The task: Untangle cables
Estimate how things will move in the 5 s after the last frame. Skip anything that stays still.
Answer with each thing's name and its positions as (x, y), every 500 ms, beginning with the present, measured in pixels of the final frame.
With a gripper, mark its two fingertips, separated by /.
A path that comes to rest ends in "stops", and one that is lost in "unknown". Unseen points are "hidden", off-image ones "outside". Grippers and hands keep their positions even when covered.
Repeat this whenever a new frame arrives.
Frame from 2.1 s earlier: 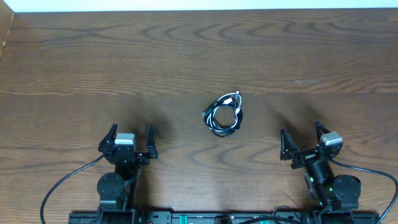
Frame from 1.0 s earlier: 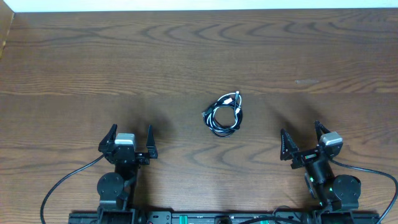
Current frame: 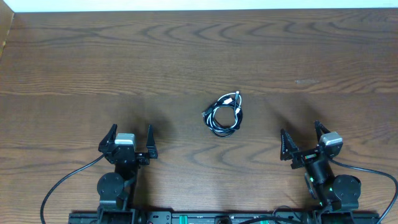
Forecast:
robot's left gripper: (117, 128)/(150, 129) (117, 128)/(150, 129) (119, 129)/(151, 130) (116, 123)/(151, 125) (137, 114)/(168, 120) (142, 128)/(171, 129) (147, 130)/(175, 126) (150, 128)/(178, 130) stops
robot's right gripper: (282, 130)/(313, 123) (283, 129)/(313, 123) (287, 126)/(318, 118) (288, 124)/(319, 116) (271, 90)/(297, 82) (252, 89)/(274, 97) (224, 117)/(250, 116) (219, 127)/(240, 116) (231, 125)/(241, 116) (225, 123)/(235, 114) (222, 121)/(229, 115)

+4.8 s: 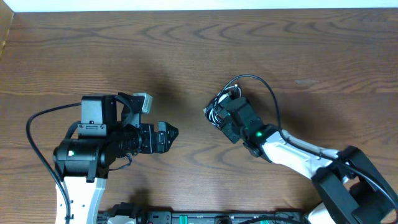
black cable with large plug: (223, 111) (227, 110) (229, 108) (229, 109) (229, 108) (229, 108) (232, 106) (238, 103) (235, 99) (223, 95) (210, 91)
black cable with slim plugs: (224, 111) (227, 110) (229, 108) (229, 109) (229, 108) (229, 108) (233, 106) (239, 103) (235, 99) (223, 95) (210, 91)
white cable: (225, 106) (229, 104) (232, 104) (232, 105) (232, 104) (232, 104) (236, 103) (241, 102) (237, 100) (223, 95) (210, 90)
robot's left gripper: (150, 130)/(178, 133) (150, 130)/(178, 133) (150, 130)/(178, 133) (154, 129)/(181, 135) (150, 128)/(178, 134) (148, 129)/(176, 133) (148, 129)/(176, 133) (149, 129)/(176, 133) (151, 129)/(178, 134) (173, 106)/(193, 123) (182, 101)/(198, 115)
robot's right gripper: (223, 122)/(232, 113) (223, 119)/(225, 118) (220, 108)/(220, 108) (227, 96)/(240, 89) (237, 121)/(252, 107) (231, 125)/(243, 112) (229, 119)/(239, 109) (231, 116)/(231, 116) (225, 105)/(225, 105) (222, 94)/(222, 94) (213, 98)/(213, 98)

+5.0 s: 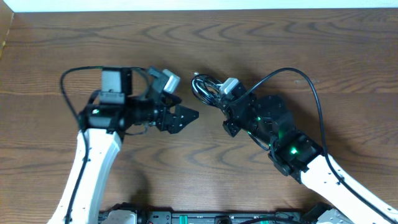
black cable with large plug: (210, 91) (213, 90) (223, 88) (234, 84) (234, 83) (236, 84) (242, 85) (244, 85) (244, 85) (244, 84) (240, 85)
black cable with slim plugs: (210, 91) (213, 90) (223, 88) (234, 84) (234, 83) (236, 84) (242, 85) (244, 85) (244, 85) (245, 83) (250, 83)
white cable: (210, 90) (213, 90) (222, 87) (234, 83) (234, 82) (237, 82) (242, 83) (242, 84) (243, 84) (244, 83) (248, 82)
robot's left gripper: (182, 101)/(198, 115) (211, 97)/(226, 119) (209, 96)/(226, 116) (205, 78)/(227, 90) (190, 73)/(216, 72) (205, 77)/(226, 71) (217, 80)/(228, 77) (228, 85)/(229, 84) (226, 87)/(234, 85) (233, 86)/(234, 86) (223, 96)/(224, 96)
robot's right gripper: (213, 98)/(213, 98) (216, 100)/(216, 100) (227, 92)/(227, 92) (233, 89)/(233, 89) (233, 89)/(233, 89) (235, 91)/(235, 91) (242, 89)/(242, 89) (243, 89)/(243, 89) (243, 88)/(243, 88) (243, 88)/(243, 88) (258, 80)/(258, 80)

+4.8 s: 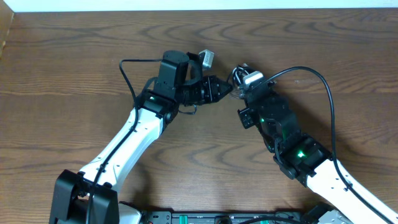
black cable with large plug: (244, 83) (234, 88) (223, 94) (213, 98) (192, 107) (175, 114) (176, 115) (178, 116) (184, 119) (192, 117) (214, 114)
black cable with slim plugs: (245, 82) (257, 84) (268, 86) (274, 88) (240, 97) (212, 104) (211, 101) (214, 102) (220, 103) (225, 99) (233, 96)
white cable: (245, 82) (252, 83) (259, 85) (262, 85) (230, 105) (204, 121) (203, 118) (211, 118) (215, 121) (224, 115) (250, 105)
robot's left gripper: (231, 88)/(232, 88) (200, 98)/(201, 98) (145, 105)/(145, 105) (125, 108)/(126, 107) (133, 105)/(145, 96) (172, 110)/(184, 112) (173, 100)/(196, 111) (173, 101)/(197, 110) (206, 96)/(208, 98) (194, 98)/(195, 99) (155, 101)/(156, 101)
robot's right gripper: (245, 87)/(245, 87) (281, 71)/(281, 71) (311, 66)/(311, 66) (310, 64)/(310, 64) (228, 77)/(228, 77) (222, 86)/(222, 86) (211, 88)/(211, 88) (220, 86)/(220, 86) (219, 91)/(219, 91) (246, 87)/(246, 87) (314, 78)/(314, 78)

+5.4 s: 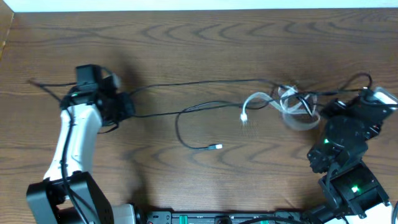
black cable with large plug: (250, 114) (253, 117) (249, 116) (234, 105) (223, 112) (223, 114) (223, 114) (223, 114) (221, 110) (221, 110) (221, 113)
black cable with slim plugs: (243, 98) (228, 107) (208, 116) (190, 118) (203, 127) (222, 129) (227, 129) (228, 129) (222, 122) (220, 117) (223, 115)
white cable: (285, 106) (288, 117) (275, 118) (250, 105) (240, 117) (235, 122) (235, 122) (234, 123) (235, 117) (241, 104) (251, 91)
robot's left gripper: (127, 111)/(128, 111) (81, 119)/(82, 118) (61, 127)/(61, 126) (65, 124)/(66, 123) (109, 106)/(114, 104) (159, 113)/(175, 121) (157, 113)/(174, 122) (157, 114)/(173, 122) (157, 113)/(174, 122) (156, 113)/(176, 123) (184, 101)/(201, 121)
robot's right gripper: (371, 90)/(371, 90) outside (384, 73)/(384, 73) (271, 70)/(274, 67) (236, 92)/(253, 87) (244, 105)/(270, 111) (241, 106)/(262, 118) (246, 111)/(253, 116) (242, 101)/(242, 101) (258, 41)/(258, 41) (253, 43)/(253, 43)

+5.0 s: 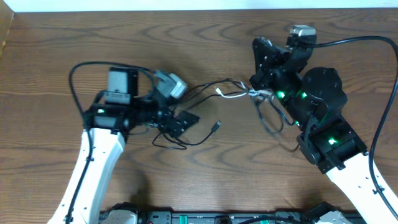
black cable with large plug: (221, 113) (224, 123) (226, 123) (225, 119) (223, 121) (220, 127) (225, 129) (232, 130) (237, 129) (230, 124) (203, 113)
black cable with slim plugs: (223, 115) (228, 121) (229, 119) (228, 115) (227, 120) (224, 134) (229, 138) (236, 139) (238, 140) (228, 133) (203, 123)
white cable: (251, 91) (249, 95) (243, 91) (240, 86) (239, 88) (240, 99) (244, 104) (249, 107) (252, 107) (250, 99) (254, 83)
robot's left gripper: (184, 101)/(201, 121) (224, 100)/(234, 126) (221, 83)/(235, 108) (209, 65)/(233, 83) (207, 71)/(232, 89) (204, 80)/(227, 96) (216, 94)/(236, 110) (227, 91)/(244, 106) (238, 99)/(250, 113) (231, 100)/(232, 101) (177, 100)/(178, 100)
robot's right gripper: (253, 43)/(253, 43) (237, 53)/(237, 53) (231, 64)/(231, 64) (228, 71)/(228, 71) (222, 75)/(222, 75) (227, 75)/(227, 75) (232, 73)/(232, 73) (233, 72)/(233, 72) (232, 74)/(232, 74) (238, 71)/(238, 71) (338, 55)/(338, 55)

